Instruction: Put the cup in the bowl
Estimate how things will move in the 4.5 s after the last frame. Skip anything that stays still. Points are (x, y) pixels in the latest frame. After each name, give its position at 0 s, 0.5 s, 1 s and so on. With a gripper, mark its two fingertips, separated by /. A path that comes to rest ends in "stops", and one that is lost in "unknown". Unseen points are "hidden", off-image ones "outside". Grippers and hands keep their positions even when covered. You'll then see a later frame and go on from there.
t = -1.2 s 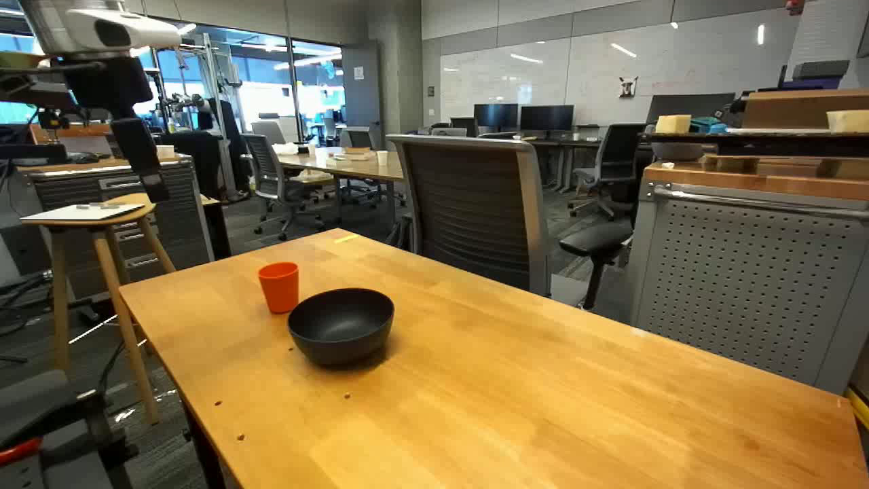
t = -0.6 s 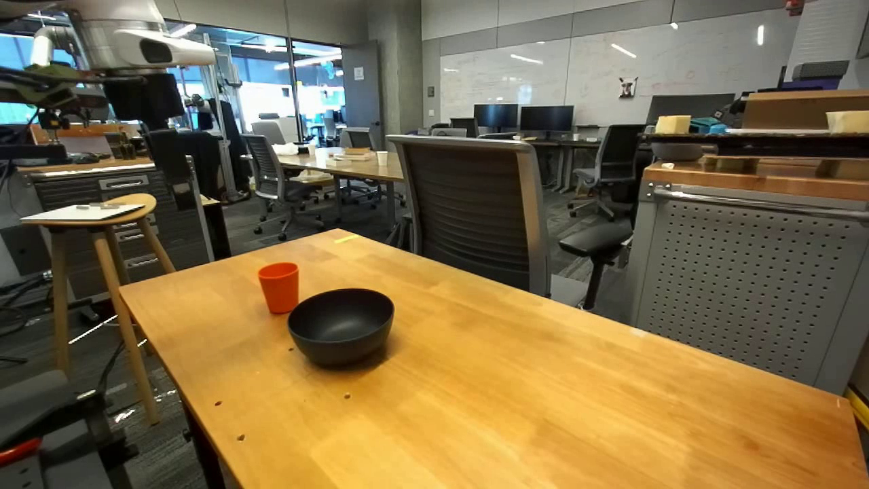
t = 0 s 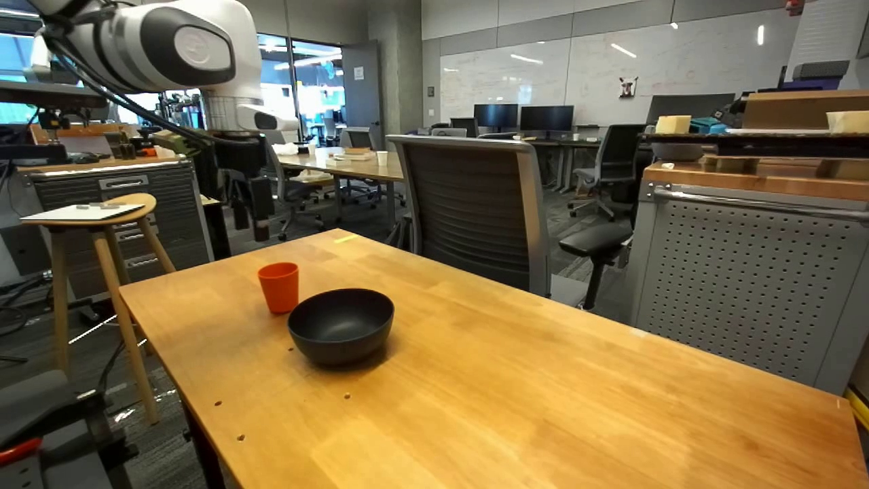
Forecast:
orange cup: (280, 288) (282, 285) (284, 283) (287, 279) (299, 261) (318, 256) (335, 276) (341, 314) stops
gripper: (263, 240)/(244, 230) (300, 277)/(281, 264) (309, 296)/(296, 286) (297, 291)/(296, 289) (302, 270)/(302, 270) (324, 246)/(324, 245) (333, 284)/(334, 283) (336, 329)/(338, 325) (327, 281)/(333, 265) (289, 199)/(291, 189)

